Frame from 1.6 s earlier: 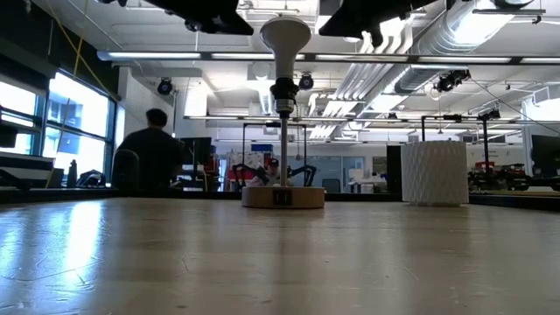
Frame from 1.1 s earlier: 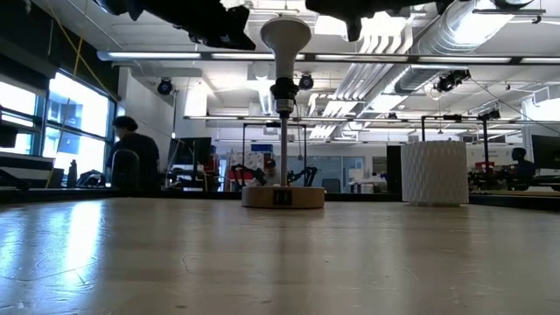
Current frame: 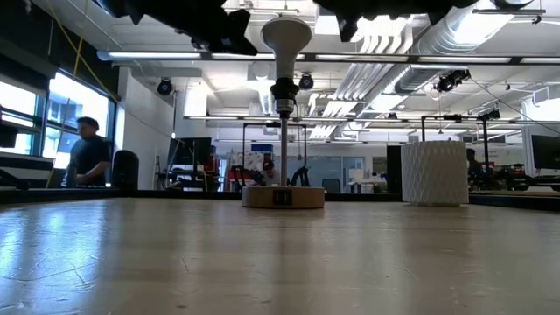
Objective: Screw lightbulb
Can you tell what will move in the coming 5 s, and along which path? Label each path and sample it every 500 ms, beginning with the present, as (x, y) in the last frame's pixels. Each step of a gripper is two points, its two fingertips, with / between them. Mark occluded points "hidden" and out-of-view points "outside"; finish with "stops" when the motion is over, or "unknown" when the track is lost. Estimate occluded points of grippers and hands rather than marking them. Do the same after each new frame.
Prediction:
robot's left gripper: (256, 51)/(256, 51) (257, 33)/(257, 33) (261, 27)/(261, 27) (258, 51)/(258, 51) (257, 41)/(257, 41) (261, 40)/(261, 40) (254, 42)/(254, 42) (263, 40)/(263, 40) (249, 48)/(249, 48) (262, 25)/(262, 25) (260, 20)/(260, 20)
robot's right gripper: (315, 1)/(314, 2) (319, 35)/(319, 36) (317, 43)/(317, 45) (306, 14)/(305, 16) (318, 37)/(319, 38) (307, 17)/(307, 19) (321, 30)/(322, 31) (311, 25)/(311, 27) (319, 24)/(319, 25) (328, 52)/(328, 53) (321, 41)/(321, 42)

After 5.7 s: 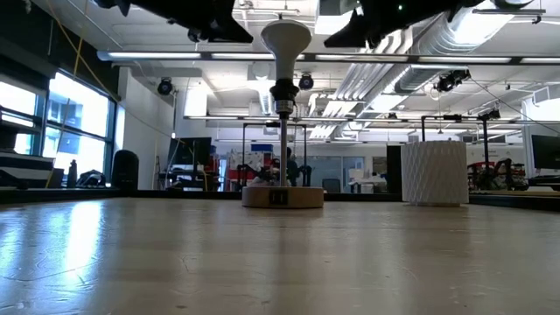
robot's left gripper: (251, 40)/(251, 40) (260, 26)/(260, 26) (259, 49)/(259, 49) (253, 51)/(253, 51) (251, 36)/(251, 36) (253, 32)/(253, 32) (245, 49)/(245, 49) (261, 18)/(261, 18) (256, 46)/(256, 46) (263, 23)/(263, 23) (264, 45)/(264, 45)
robot's right gripper: (325, 44)/(326, 44) (316, 64)/(317, 65) (310, 34)/(309, 36) (324, 49)/(324, 50) (330, 66)/(330, 66) (305, 40)/(306, 41) (304, 23)/(304, 24) (313, 31)/(314, 32) outside (322, 34)/(323, 36) (306, 23)/(306, 25)

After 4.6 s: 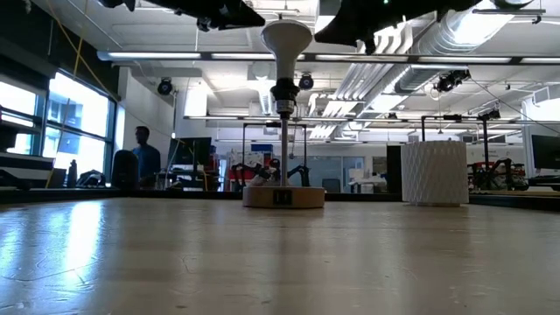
robot's left gripper: (264, 23)/(264, 23) (264, 54)/(265, 54) (255, 39)/(255, 39) (261, 53)/(261, 53) (251, 47)/(251, 47) (256, 41)/(256, 41) (253, 50)/(253, 50) (252, 35)/(252, 35) (263, 37)/(263, 36) (253, 43)/(253, 43) (259, 31)/(259, 31)
robot's right gripper: (316, 37)/(317, 38) (304, 8)/(304, 10) (321, 32)/(322, 33) (309, 6)/(309, 8) (321, 29)/(322, 30) (312, 47)/(313, 48) (306, 25)/(306, 26) (320, 39)/(320, 41) (314, 32)/(314, 33) (314, 12)/(314, 13) (309, 40)/(310, 41)

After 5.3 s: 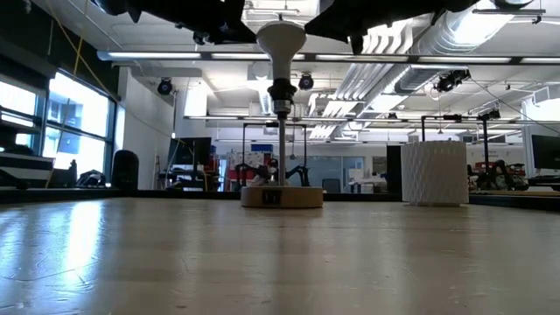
robot's left gripper: (258, 41)/(258, 41) (251, 39)/(251, 39) (257, 44)/(257, 44) (241, 69)/(241, 69) (253, 55)/(253, 55) (251, 41)/(251, 41) (267, 43)/(267, 43) (271, 41)/(271, 41) (274, 35)/(274, 35) (271, 15)/(271, 15) (250, 44)/(250, 44)
robot's right gripper: (306, 29)/(306, 31) (313, 24)/(314, 25) (308, 29)/(308, 31) (319, 64)/(320, 65) (322, 35)/(322, 35) outside (305, 6)/(305, 6) (300, 19)/(300, 19) (305, 32)/(305, 32) (308, 42)/(308, 42) (304, 14)/(304, 14)

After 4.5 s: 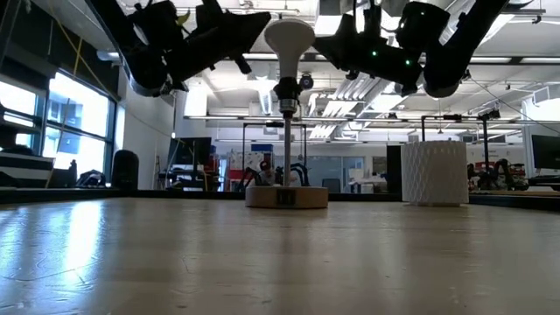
white lightbulb: (289, 45) (289, 45) (288, 46) (286, 47) (285, 47) (289, 47) (282, 48) (275, 50) stops
lamp stand with round wooden base: (287, 157) (287, 157) (287, 157) (286, 157) (285, 157) (276, 156) (275, 157) (272, 158) stops
robot's left gripper: (271, 15)/(271, 15) (250, 44)/(250, 44) (266, 33)/(266, 33) (263, 23)/(263, 23) (262, 52)/(262, 52) (269, 36)/(269, 36) (260, 46)/(260, 46) (249, 55)/(249, 55) (259, 46)/(259, 46) (265, 30)/(265, 30) (243, 48)/(243, 48)
robot's right gripper: (308, 42)/(308, 42) (304, 14)/(304, 14) (305, 29)/(305, 29) (312, 38)/(312, 38) (312, 32)/(312, 32) (314, 50)/(314, 50) (319, 54)/(319, 54) (316, 36)/(316, 36) (311, 39)/(311, 39) (321, 61)/(321, 61) (317, 27)/(317, 27)

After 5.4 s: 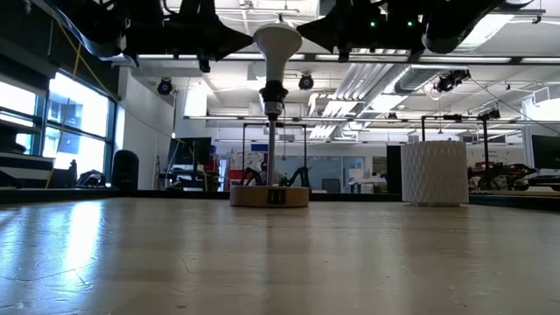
robot's left gripper: (254, 39)/(254, 39) (257, 33)/(257, 33) (245, 57)/(245, 57) (247, 45)/(247, 45) (255, 31)/(255, 31) (246, 46)/(246, 46) (259, 25)/(259, 25) (245, 52)/(245, 52) (259, 25)/(259, 25) (247, 43)/(247, 43) (266, 30)/(266, 30)
robot's right gripper: (297, 31)/(297, 31) (300, 52)/(300, 52) (308, 57)/(308, 57) (304, 45)/(304, 45) (308, 62)/(308, 62) (304, 32)/(304, 32) (303, 58)/(303, 58) (311, 24)/(311, 24) (307, 53)/(307, 53) (304, 33)/(304, 33) (309, 49)/(309, 49)

